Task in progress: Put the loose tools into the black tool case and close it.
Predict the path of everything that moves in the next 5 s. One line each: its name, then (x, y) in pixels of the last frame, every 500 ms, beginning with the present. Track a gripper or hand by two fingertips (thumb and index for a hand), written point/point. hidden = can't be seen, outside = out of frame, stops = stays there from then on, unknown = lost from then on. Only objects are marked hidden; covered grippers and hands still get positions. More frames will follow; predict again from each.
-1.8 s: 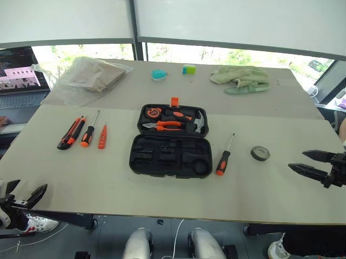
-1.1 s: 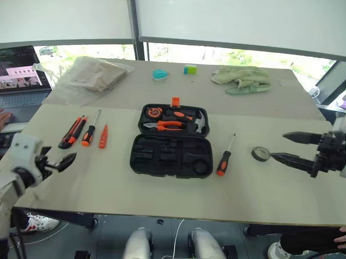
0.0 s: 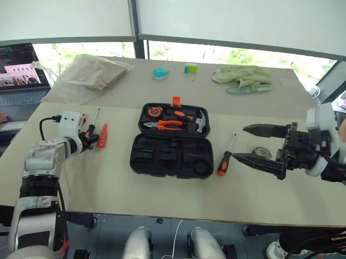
black and orange screwdriver: (90, 130) (108, 94) (164, 128) (171, 136) (171, 139) (170, 141) (172, 139) stops
orange and black utility knife: (72, 132) (75, 129) hidden (76, 128) (77, 128) (76, 128) (79, 127) (81, 127) stops
black tool case: (172, 141) (176, 141) (176, 141) (176, 141) (176, 141) (176, 141) (178, 140) stops
left gripper: (84, 133)/(99, 136) (101, 99)/(110, 104) (164, 128)/(165, 133) (170, 135)/(169, 140) (170, 138)/(169, 143) (171, 137)/(171, 141) (175, 137)/(175, 141) (175, 137)/(175, 141) (173, 134)/(172, 137) (175, 136)/(175, 140) (178, 138)/(178, 141)
right gripper: (242, 128)/(231, 154) (246, 135)/(235, 157) (249, 133)/(235, 153) (254, 135)/(237, 155) (252, 134)/(235, 154) (248, 137)/(232, 156) (247, 138)/(230, 157) (250, 143)/(232, 160) (249, 143)/(231, 160) (246, 143)/(228, 160) (245, 142)/(227, 159)
human hand on the left: (3, 119)/(8, 115) (5, 112)/(9, 106) (4, 110)/(9, 105) (2, 112)/(6, 107) (2, 112)/(6, 107) (1, 114)/(4, 110) (2, 110)/(6, 105) (2, 104)/(9, 99) (3, 104)/(11, 96) outside outside

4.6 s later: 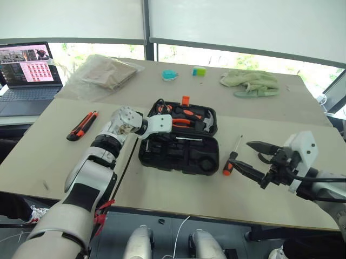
black and orange screwdriver: (232, 158) (232, 158) (232, 158) (231, 158) (227, 156) (229, 156) (233, 152) (242, 132) (202, 136) (187, 141) (185, 144)
left gripper: (176, 137)/(176, 140) (179, 138)/(178, 142) (182, 139)/(181, 143) (178, 137)/(176, 146) (169, 129)/(163, 152) (172, 128)/(165, 153) (169, 123)/(166, 148) (166, 127)/(163, 152) (144, 132)/(144, 157) (138, 134)/(139, 160) (139, 130)/(142, 156)
right gripper: (246, 143)/(228, 160) (245, 142)/(227, 159) (244, 142)/(226, 158) (252, 152)/(233, 167) (271, 171)/(248, 181) (242, 166)/(223, 172) (236, 160)/(224, 163) (249, 141)/(239, 143) (211, 136)/(209, 145) (195, 137)/(195, 148) (193, 137)/(193, 148)

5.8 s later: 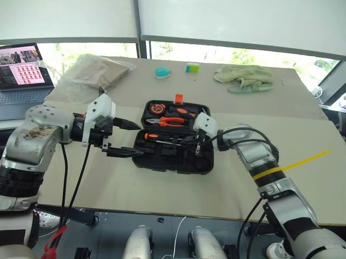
orange voltage tester pen: (106, 133) hidden (109, 132) (107, 133) (111, 130) (130, 120) (145, 133) (161, 146) stops
roll of black tape: hidden (262, 154) hidden hidden hidden (269, 156) (268, 156) stops
left gripper: (142, 128)/(144, 153) (135, 129)/(141, 151) (89, 145)/(106, 158) (99, 136)/(116, 141) (112, 129)/(121, 132) (131, 118)/(135, 121) (146, 130)/(147, 135) (161, 142)/(159, 149) (163, 133)/(161, 140) (163, 132)/(162, 137) (164, 143)/(164, 146)
right gripper: (180, 140)/(180, 143) (182, 129)/(181, 133) (210, 127)/(208, 150) (215, 132)/(210, 161) (220, 134)/(211, 162) (229, 139)/(217, 165) (231, 141)/(218, 166) (233, 144)/(218, 168) (231, 146)/(217, 169) (229, 148)/(215, 171) (227, 149)/(212, 171)

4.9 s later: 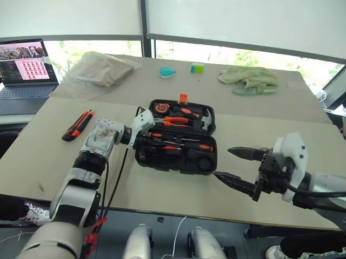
orange and black utility knife: (78, 126) (78, 126) hidden (76, 127) (78, 126) (91, 117) (119, 101) (169, 151) (172, 159) stops
left gripper: (165, 142)/(165, 145) (160, 138)/(160, 142) (144, 127)/(146, 132) (61, 142)/(83, 152) (57, 138)/(76, 144) (83, 124)/(95, 129) (110, 110)/(116, 116) (154, 142)/(151, 156) (159, 149)/(155, 161) (165, 136)/(161, 148) (167, 145)/(163, 151)
right gripper: (227, 149)/(213, 172) (228, 147)/(213, 169) (233, 144)/(218, 166) (213, 128)/(205, 154) (209, 132)/(200, 158) (214, 135)/(203, 160) (219, 137)/(208, 162) (220, 144)/(208, 169) stops

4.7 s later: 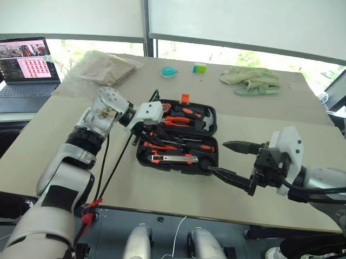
roll of black tape: hidden hidden hidden hidden hidden (269, 157) (266, 156) (264, 154) (264, 154) (245, 149) (217, 151)
left gripper: (169, 138)/(165, 146) (165, 150)/(163, 155) (163, 157)/(162, 160) (168, 155)/(167, 159) (174, 154)/(172, 158) (180, 150)/(179, 155) (174, 134)/(172, 151) (169, 125)/(168, 150) (171, 122)/(169, 148) (169, 125)/(167, 152) (165, 132)/(162, 158)
right gripper: (222, 144)/(208, 168) (222, 145)/(208, 168) (222, 146)/(208, 169) (221, 147)/(207, 170) (220, 148)/(206, 171) (230, 153)/(214, 173) (288, 167)/(268, 183) (304, 162)/(287, 175) (278, 154)/(269, 163) (242, 146)/(238, 152) (213, 149)/(209, 156)

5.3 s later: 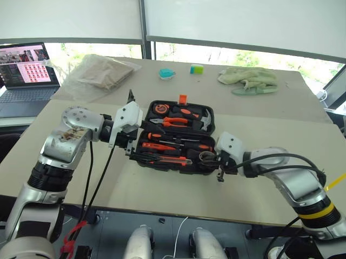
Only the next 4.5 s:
black and orange screwdriver: (171, 138) (172, 138) (173, 138) (173, 138) (174, 138) (174, 145) (175, 152) (174, 158) stops
black and orange screwdriver: (188, 146) (189, 146) (190, 146) (191, 146) (191, 146) (192, 153) (193, 161) (192, 167) stops
orange voltage tester pen: (161, 147) (161, 147) (162, 147) (162, 146) (162, 146) (162, 154) (163, 162) (161, 168) stops
orange and black utility knife: (167, 160) (168, 160) (169, 160) (169, 160) (169, 159) (169, 168) (170, 177) (169, 183) stops
roll of black tape: (208, 158) (207, 160) (207, 162) (207, 162) (207, 162) (209, 172) (211, 181) (211, 188) stops
black tool case: (177, 138) (178, 138) (178, 138) (178, 137) (178, 137) (180, 145) (181, 152) (180, 158) stops
left gripper: (165, 133)/(161, 159) (164, 131)/(159, 157) (146, 124)/(151, 144) (141, 127)/(143, 137) (135, 130)/(135, 132) (135, 140)/(136, 142) (136, 149)/(136, 152) (129, 146)/(132, 152) (137, 140)/(139, 145) (145, 133)/(146, 137)
right gripper: (204, 156)/(200, 164) (208, 149)/(200, 163) (227, 141)/(217, 153) (225, 145)/(221, 152) (230, 144)/(230, 146) (231, 154)/(231, 156) (232, 164)/(232, 166) (240, 161)/(235, 166) (229, 151)/(226, 156) (218, 142)/(217, 146)

